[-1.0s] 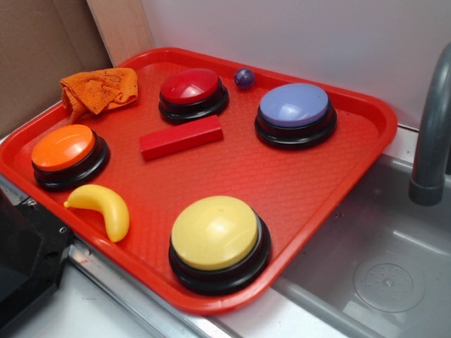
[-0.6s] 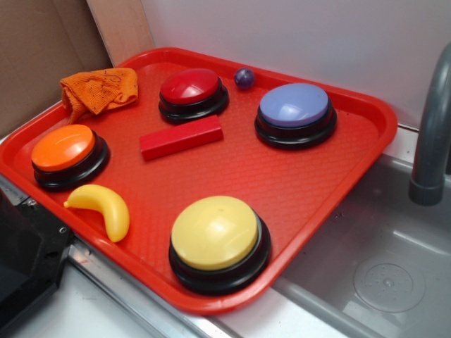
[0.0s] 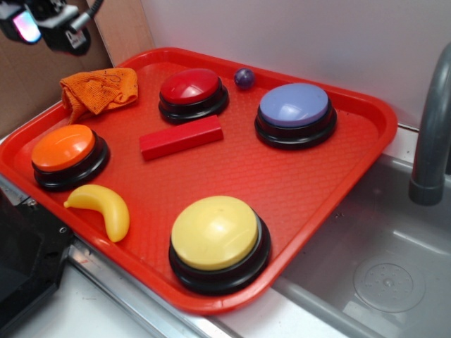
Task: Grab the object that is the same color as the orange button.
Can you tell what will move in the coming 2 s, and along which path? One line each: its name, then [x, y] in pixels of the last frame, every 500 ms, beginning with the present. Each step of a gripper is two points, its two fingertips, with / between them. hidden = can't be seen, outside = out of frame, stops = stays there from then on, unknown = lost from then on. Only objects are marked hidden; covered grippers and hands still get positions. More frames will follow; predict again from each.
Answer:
robot's right gripper: [36, 41]/[75, 49] [39, 70]/[88, 68] [54, 103]/[100, 93] [66, 111]/[100, 101] [84, 99]/[100, 96]

